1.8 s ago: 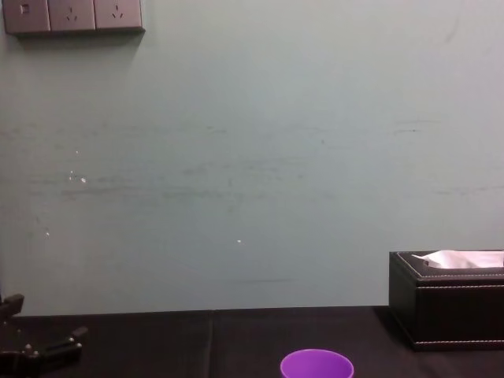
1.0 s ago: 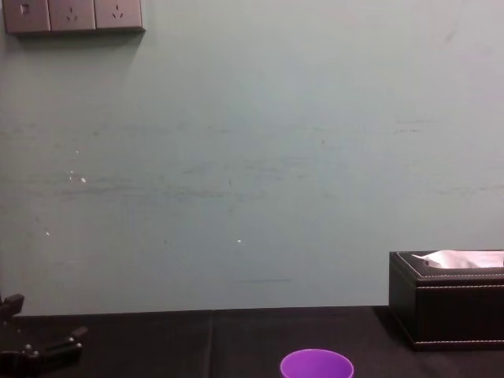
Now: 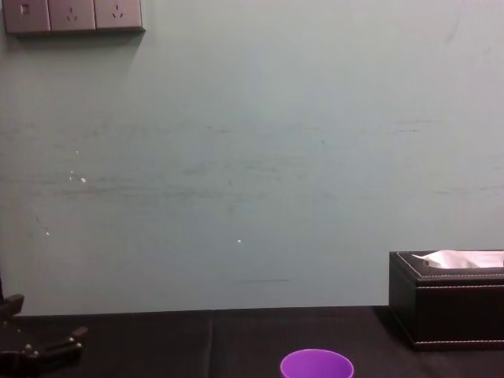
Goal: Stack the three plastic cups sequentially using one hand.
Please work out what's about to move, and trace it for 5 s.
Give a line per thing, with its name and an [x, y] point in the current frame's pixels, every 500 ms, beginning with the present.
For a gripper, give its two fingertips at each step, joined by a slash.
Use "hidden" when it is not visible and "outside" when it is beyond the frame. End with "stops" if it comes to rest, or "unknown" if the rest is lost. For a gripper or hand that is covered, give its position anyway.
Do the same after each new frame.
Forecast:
blue plastic cup: hidden hidden hidden [406, 294] [364, 301] [329, 309] [321, 320] [316, 324] [317, 327] [317, 338] [317, 350]
right gripper: outside outside outside [370, 292]/[414, 278] [329, 298]/[371, 283] [295, 305]/[335, 289] [287, 316]/[328, 298] [283, 322]/[322, 303] [284, 324]/[324, 305] [284, 322]/[327, 302] [283, 319]/[331, 298]

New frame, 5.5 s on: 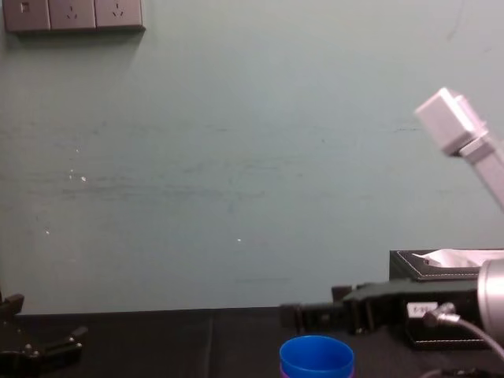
right gripper: [283, 316]/[335, 295] [355, 340]/[404, 315] outside outside outside outside outside outside outside outside outside

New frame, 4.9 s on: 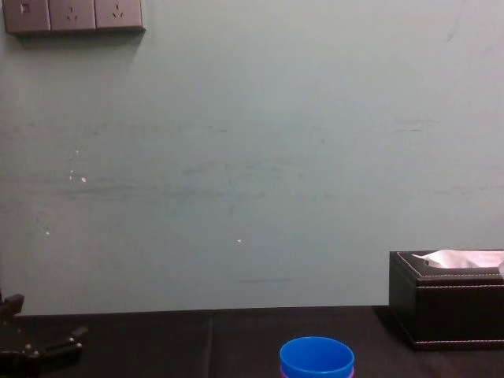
yellow-green plastic cup: hidden [358, 372] [343, 309] [324, 285] [315, 293] [315, 303] [317, 313] [317, 328] [317, 344] [317, 354] [317, 354]
right gripper: outside outside [307, 289]/[346, 272] [295, 289]/[334, 274] [287, 295]/[325, 281] [288, 305]/[325, 291] [289, 316]/[326, 301] [288, 325]/[329, 309] [287, 321]/[336, 304] [306, 285]/[360, 275] [387, 291]/[440, 291]

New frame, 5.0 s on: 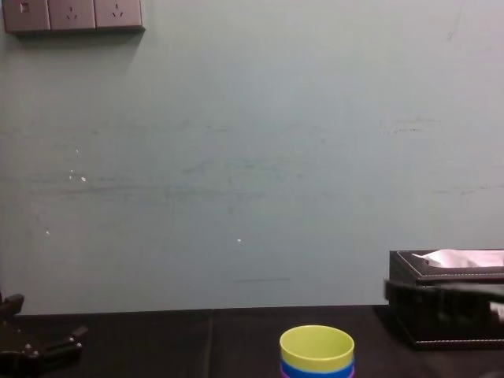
right gripper: [387, 291]/[440, 291] [406, 345]/[476, 332] stops

